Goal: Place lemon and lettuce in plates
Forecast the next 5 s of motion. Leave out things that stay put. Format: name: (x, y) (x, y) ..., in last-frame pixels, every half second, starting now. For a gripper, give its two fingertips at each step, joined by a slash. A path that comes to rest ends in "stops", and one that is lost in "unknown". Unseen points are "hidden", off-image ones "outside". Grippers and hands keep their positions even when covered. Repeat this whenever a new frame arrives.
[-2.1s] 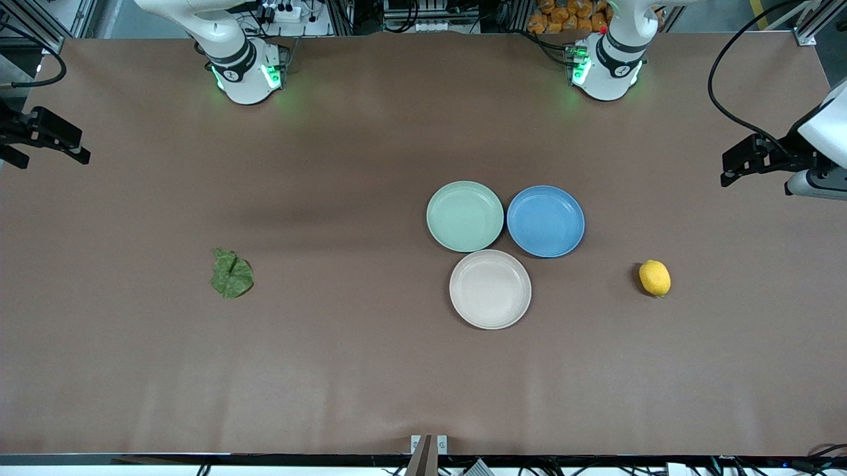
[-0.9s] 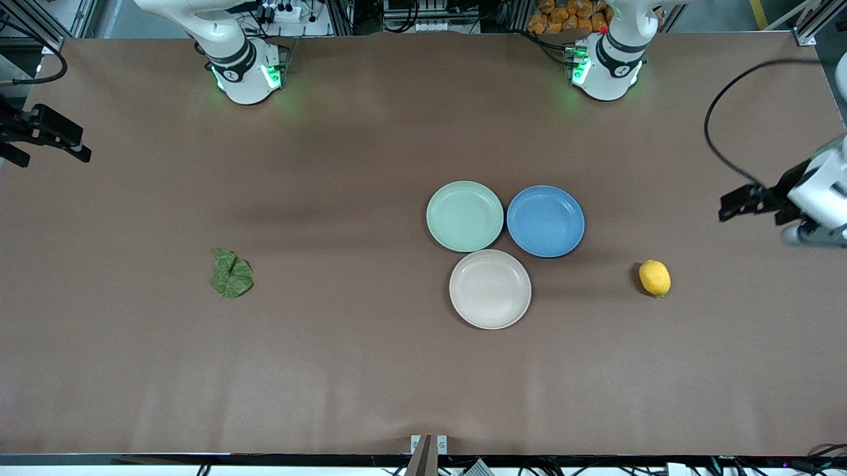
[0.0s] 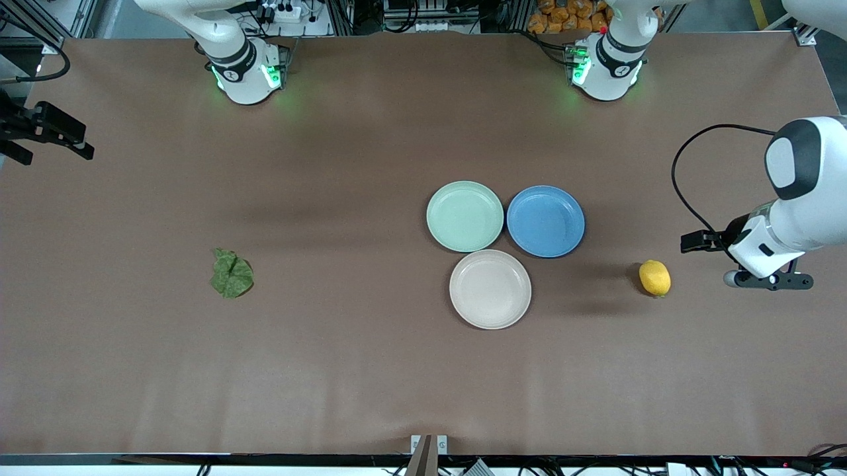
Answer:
robot's left gripper: (684, 249)/(726, 251) (682, 258)/(722, 258) (674, 264)/(713, 262) (668, 269)/(706, 267) (665, 272)/(702, 269) (664, 272)/(700, 269) (662, 271)/(698, 268) stops
robot's right gripper: (33, 159)/(90, 154) (34, 157)/(91, 151) (38, 156)/(95, 150) (40, 156)/(97, 150) (45, 156)/(101, 149) (44, 156)/(101, 149) (44, 156)/(101, 149) (43, 150)/(99, 143) (42, 142)/(100, 134) (39, 144)/(97, 136) (75, 174)/(127, 167)

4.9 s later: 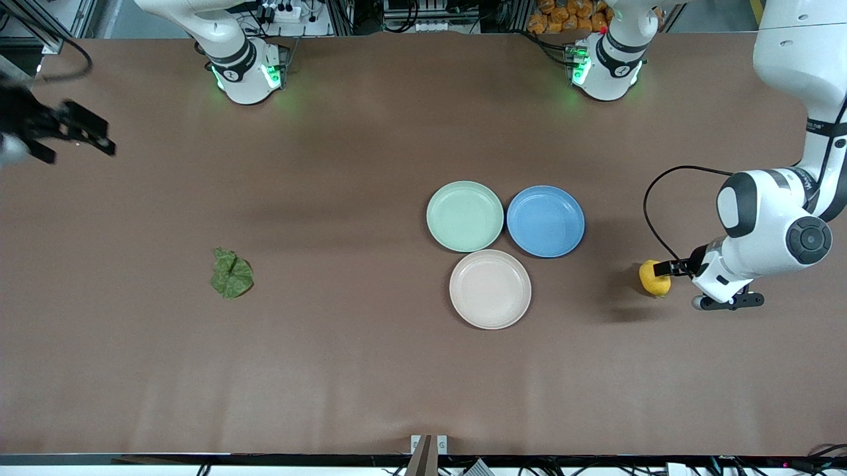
yellow lemon: (654, 278) (654, 278) (654, 278) (654, 278) (654, 278) (654, 279) (650, 284) (643, 290) (609, 292) (575, 295) (540, 290)
green lettuce leaf: (232, 274) (232, 274) (232, 274) (232, 274) (232, 274) (233, 271) (287, 263) (345, 253) (392, 235) (438, 217) (465, 209)
robot's left gripper: (657, 273)/(693, 270) (656, 275)/(691, 271) (649, 277)/(683, 271) (643, 281)/(676, 276) (635, 280)/(666, 273) (637, 279)/(661, 274) (639, 287)/(664, 284) (626, 286)/(651, 282) (616, 293)/(641, 287) (568, 301)/(592, 293) (516, 285)/(539, 275)
robot's right gripper: (57, 159)/(112, 151) (157, 241)/(197, 237) (190, 270)/(226, 268) (206, 272)/(234, 270) (222, 270)/(226, 270) (224, 265)/(225, 265) (291, 256)/(292, 256) (346, 242)/(346, 243) (393, 227)/(394, 228) (461, 201)/(462, 202) (462, 201)/(471, 207)

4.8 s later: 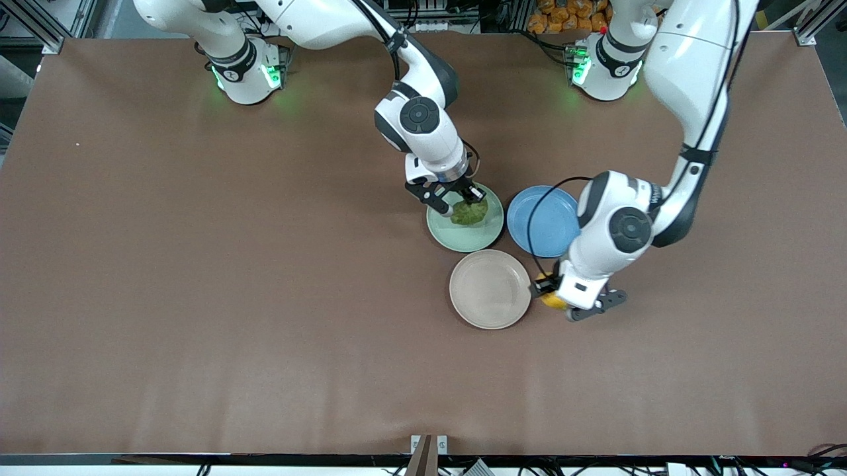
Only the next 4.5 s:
yellow lemon: (555, 296) (515, 281) (499, 271) stops
robot's left gripper: (537, 293)/(560, 284) (491, 275)/(513, 265) (485, 282)/(515, 267) (529, 301)/(560, 284) (575, 288)/(608, 270) (612, 242)/(648, 229) (644, 217)/(684, 208) (694, 217)/(739, 207) (736, 185)/(789, 177) (735, 159)/(793, 156)
robot's right gripper: (470, 199)/(472, 200) (444, 204)/(466, 217) (377, 209)/(414, 222) (283, 223)/(328, 233) (162, 237)/(214, 236) (131, 230)/(184, 229) (72, 216)/(128, 215) (22, 206)/(81, 202) outside/(57, 189) (17, 186)/(72, 185)

